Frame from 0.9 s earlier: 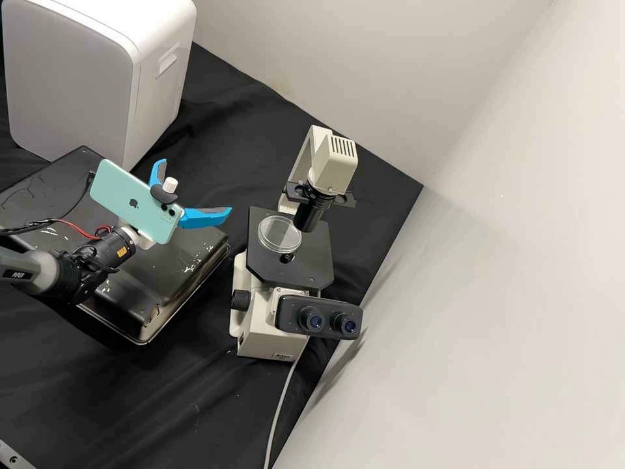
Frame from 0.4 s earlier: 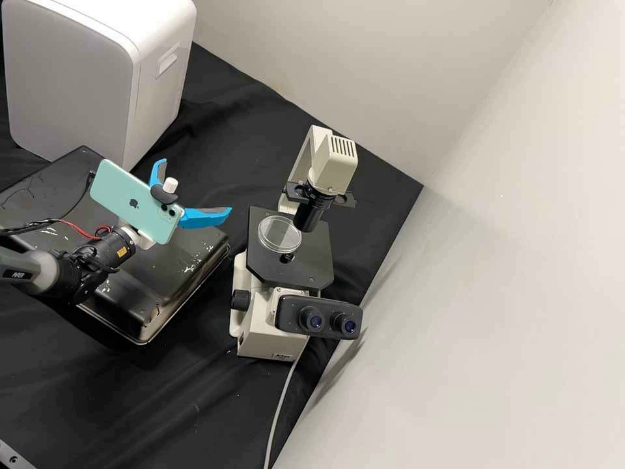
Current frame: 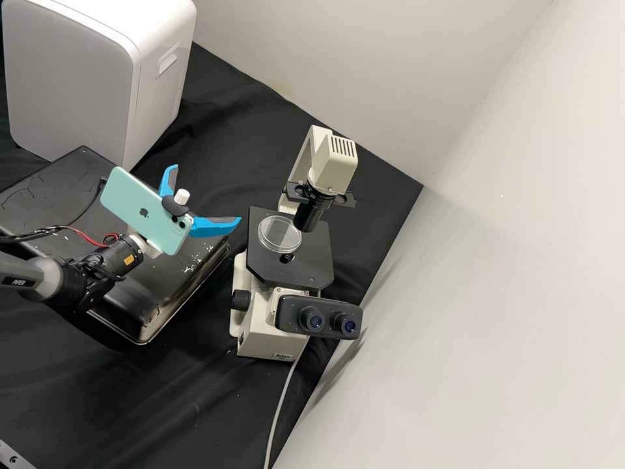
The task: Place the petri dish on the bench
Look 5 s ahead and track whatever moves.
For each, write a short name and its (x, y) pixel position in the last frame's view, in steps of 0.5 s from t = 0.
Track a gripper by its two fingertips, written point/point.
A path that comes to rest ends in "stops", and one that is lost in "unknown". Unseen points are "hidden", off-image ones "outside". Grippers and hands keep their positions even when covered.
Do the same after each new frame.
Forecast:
blue two-finger gripper: (177, 165)/(241, 218) (192, 183)/(251, 237) (206, 191)/(264, 247) (223, 195)/(278, 253) (237, 197)/(290, 252) (250, 201)/(302, 254) (258, 203)/(309, 257) (261, 205)/(311, 257) (267, 207)/(311, 253) (273, 209)/(309, 246) (277, 208)/(309, 245)

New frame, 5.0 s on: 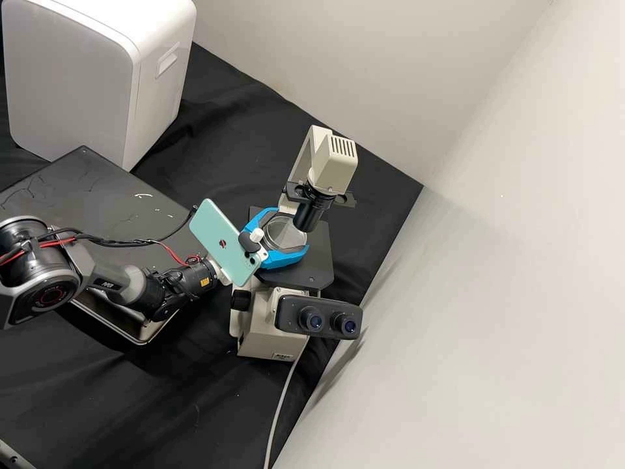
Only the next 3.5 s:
clear petri dish: (285, 234) (285, 234) (276, 234) (258, 232) (238, 225) (220, 216) (194, 206) (171, 200)
blue two-finger gripper: (277, 208)/(309, 245) (277, 208)/(308, 245) (269, 208)/(300, 245) (251, 206)/(283, 243) (229, 198)/(264, 234) (210, 188)/(248, 225) (183, 178)/(222, 212) (158, 173)/(200, 204)

